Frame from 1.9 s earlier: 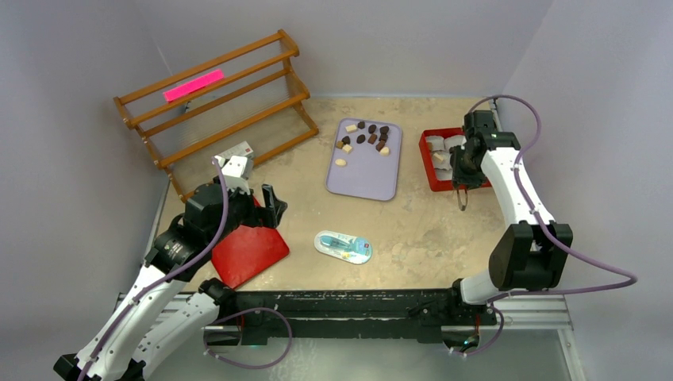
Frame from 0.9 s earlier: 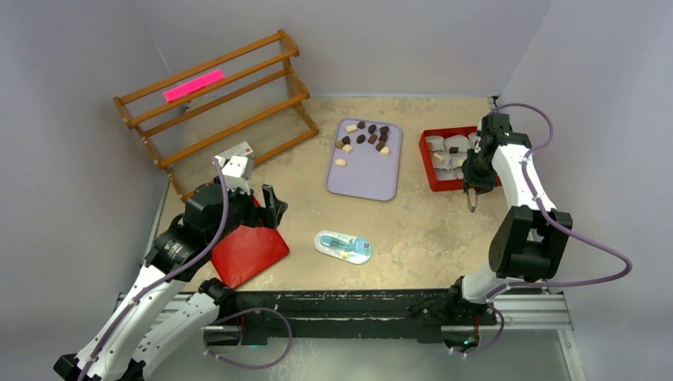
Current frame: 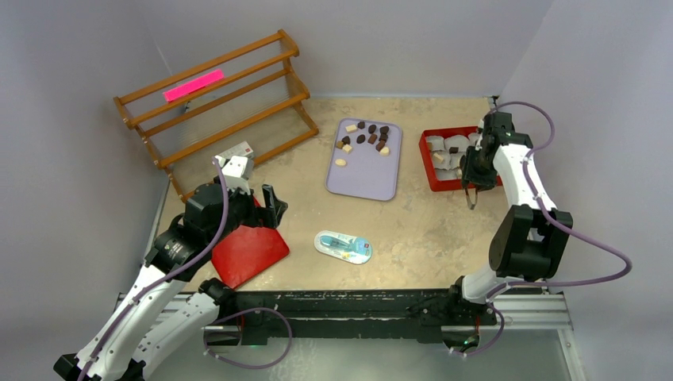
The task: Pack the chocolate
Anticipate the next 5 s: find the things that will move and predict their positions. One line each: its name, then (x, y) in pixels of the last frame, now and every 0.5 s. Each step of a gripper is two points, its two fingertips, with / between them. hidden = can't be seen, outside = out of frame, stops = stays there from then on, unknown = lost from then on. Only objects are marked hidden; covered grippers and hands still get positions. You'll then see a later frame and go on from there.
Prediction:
metal tongs with black tips: (469, 179) (463, 167) (404, 164) (387, 167) (370, 169) (357, 171) (358, 174) (362, 176) (369, 177) (366, 173) (364, 168)
robot's right gripper: (465, 187)/(476, 189) (452, 168)/(462, 170) (402, 169)/(412, 168) (366, 177)/(375, 173) (361, 177)/(369, 172) (360, 181)/(368, 176) (362, 184)/(368, 179) (365, 185)/(370, 181) (371, 186)/(376, 183) (366, 180)/(374, 176) (364, 175)/(372, 170)

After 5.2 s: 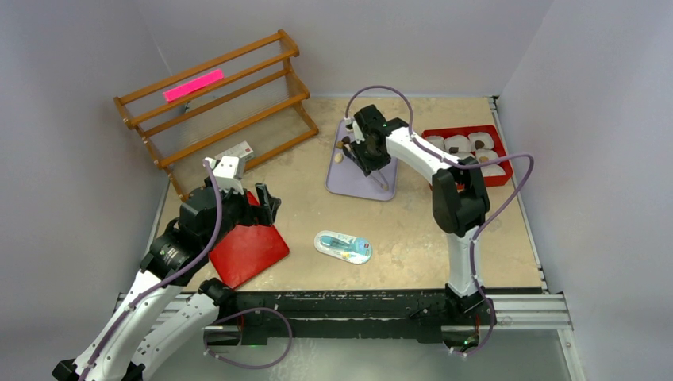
metal tongs with black tips: (365, 166) (362, 163) (364, 165) (373, 170) (379, 171) (409, 168) (446, 183) (452, 187) (452, 189) (452, 188) (462, 187)
robot's right gripper: (367, 173)/(376, 169) (364, 170)/(372, 166) (366, 171)/(372, 168) (375, 177)/(381, 174) (381, 177)/(387, 174) (410, 175)/(417, 173) (447, 189)/(454, 189) (451, 194)/(458, 194) (449, 196)/(458, 196) (449, 194)/(459, 195) (459, 188)/(468, 189)

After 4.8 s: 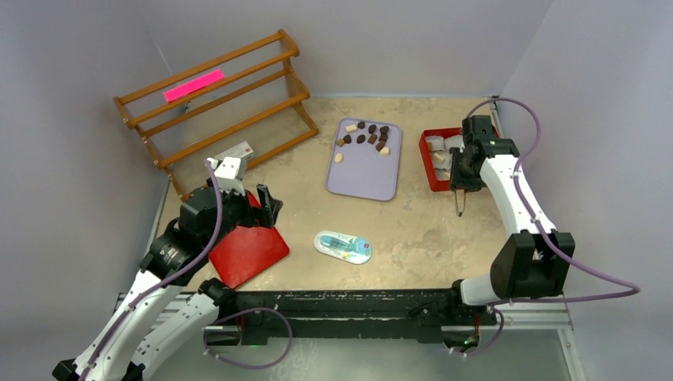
red box lid: (244, 244) (244, 244) (244, 244) (244, 244) (244, 244) (244, 244) (244, 244) (244, 244) (245, 243) (247, 237) (252, 230)
metal tongs with black tips: (457, 183) (470, 196) (476, 213) (465, 226) (462, 233) stops
robot's left gripper: (249, 195)/(281, 202) (249, 195)/(281, 202) (249, 195)/(281, 202) (249, 195)/(281, 202) (249, 197)/(282, 202) (248, 200)/(282, 199) (250, 209)/(274, 201) (259, 214)/(271, 210) (268, 212)/(268, 212) (273, 202)/(274, 201) (276, 197)/(277, 197)
robot's right gripper: (455, 189)/(465, 190) (466, 198)/(475, 202) (472, 214)/(479, 222) (456, 227)/(463, 240) (452, 224)/(462, 241) (437, 200)/(457, 218) (406, 189)/(423, 193) (401, 191)/(415, 192) (399, 191)/(412, 193) (373, 199)/(385, 199) (318, 222)/(333, 220)

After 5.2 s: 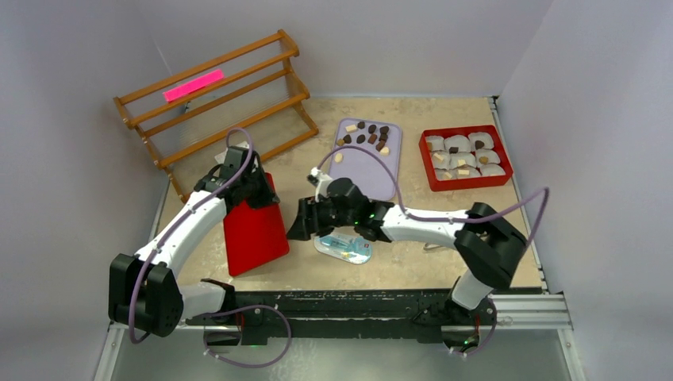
red box lid: (254, 226) (258, 223) (264, 208) (285, 175) (314, 148) (325, 141) (327, 139) (327, 136) (331, 137) (344, 125) (357, 113)
robot's left gripper: (277, 200)/(278, 199) (280, 199)/(281, 198) (279, 184)/(282, 183) (270, 164)/(282, 163) (259, 160)/(273, 156) (274, 170)/(287, 159) (292, 165)/(296, 159) (296, 160)/(297, 158) (300, 151)/(300, 149) (311, 137)/(311, 136) (322, 131)/(322, 130)
robot's right gripper: (287, 235)/(301, 230) (278, 240)/(285, 237) (287, 230)/(288, 230) (319, 182)/(320, 181) (355, 161)/(356, 159) (366, 150)/(367, 148) (365, 153)/(366, 151) (361, 169)/(366, 159) (359, 201)/(372, 180) (355, 194)/(380, 181) (355, 169)/(373, 175)

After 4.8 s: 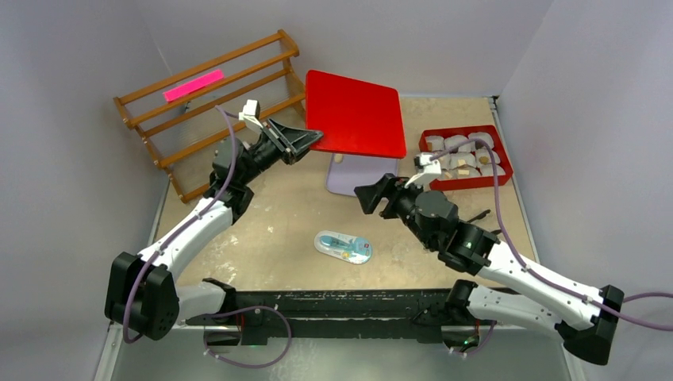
red box lid: (354, 115) (361, 111) (360, 112) (406, 112) (452, 129) (461, 142) (469, 142) (468, 144) stops
robot's left gripper: (321, 134)/(321, 132) (324, 134)/(324, 132) (327, 144)/(326, 143) (328, 158)/(328, 151) (331, 150)/(344, 142) (321, 164)/(340, 159) (311, 161)/(332, 158) stops
robot's right gripper: (357, 186)/(380, 186) (355, 143)/(364, 152) (361, 132)/(362, 133) (403, 129)/(403, 131) (448, 140)/(448, 142) (461, 150)/(461, 152) (469, 150)/(469, 151) (470, 153)/(470, 154) (470, 154)/(470, 156) (476, 160)/(477, 169) (485, 172)/(489, 185)

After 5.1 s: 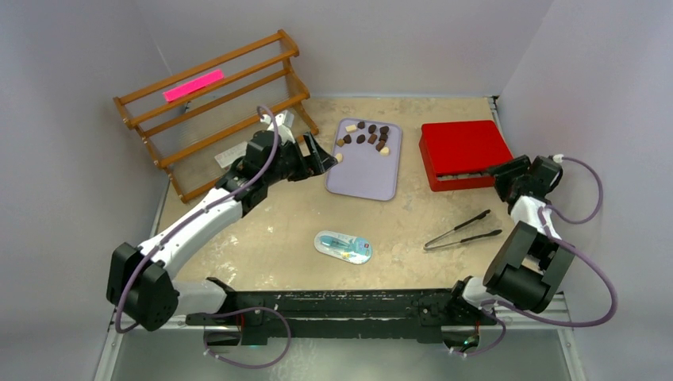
red box lid: (467, 147) (467, 147) (467, 147) (467, 148) (467, 149) (467, 156) (467, 162) stops
robot's left gripper: (314, 166)/(335, 160) (337, 156)/(359, 152) (340, 158)/(362, 155) (342, 161)/(364, 159) (342, 161)/(363, 159) (342, 162)/(363, 160) (342, 164)/(363, 161) (355, 148)/(375, 146) (368, 140)/(387, 139) (378, 140)/(395, 140) (382, 144)/(400, 144)
robot's right gripper: (489, 168)/(495, 182) (473, 135)/(488, 144) (458, 113)/(468, 115) (443, 113)/(454, 113) (441, 121)/(452, 120) (442, 124)/(452, 122) (442, 134)/(452, 133) (453, 128)/(475, 133) (486, 150)/(506, 166) (482, 162)/(500, 179) (480, 174)/(494, 187)

